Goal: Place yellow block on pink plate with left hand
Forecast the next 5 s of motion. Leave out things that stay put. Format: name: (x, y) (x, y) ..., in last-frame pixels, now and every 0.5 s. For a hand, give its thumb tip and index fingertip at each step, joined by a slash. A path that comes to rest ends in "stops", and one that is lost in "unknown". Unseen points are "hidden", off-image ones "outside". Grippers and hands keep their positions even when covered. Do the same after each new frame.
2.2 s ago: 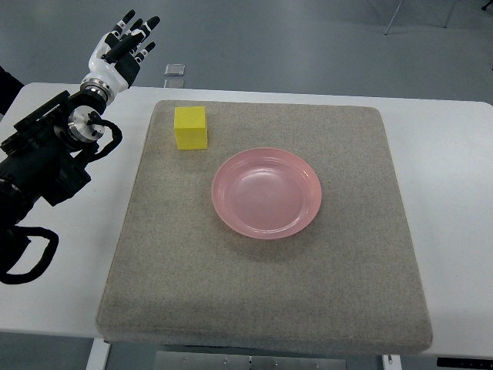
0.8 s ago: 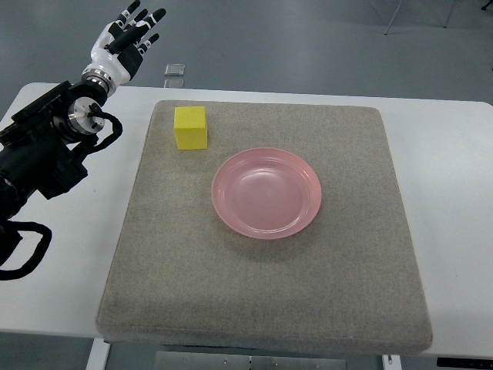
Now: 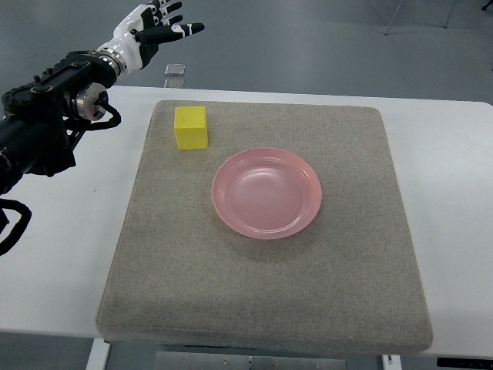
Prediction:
yellow block: (191, 128) (191, 128) (191, 128) (191, 128) (191, 128) (189, 129) (187, 128) (200, 113) (244, 127) (271, 159) (271, 173)
black and white robot hand: (203, 27)/(174, 0) (208, 71)/(202, 30) (209, 111)/(223, 59) (193, 133)/(215, 86) (181, 152)/(210, 108) (184, 148)/(207, 113) (187, 140)/(203, 115) (201, 125)/(217, 99) (242, 141)/(264, 115) (266, 173)/(293, 150) (265, 187)/(296, 162)

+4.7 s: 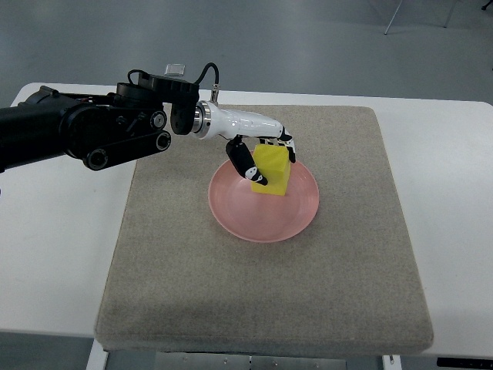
yellow block: (271, 170) (271, 175) (272, 180) stops
black and white robot hand: (266, 183)/(293, 161) (264, 189)/(298, 162) (262, 194)/(302, 163) (255, 190)/(299, 155) (226, 147)/(261, 105) (194, 103)/(215, 54) (166, 64)/(160, 14) (155, 33)/(116, 0) (147, 18)/(114, 0) (148, 6)/(127, 0) (150, 2)/(130, 0)

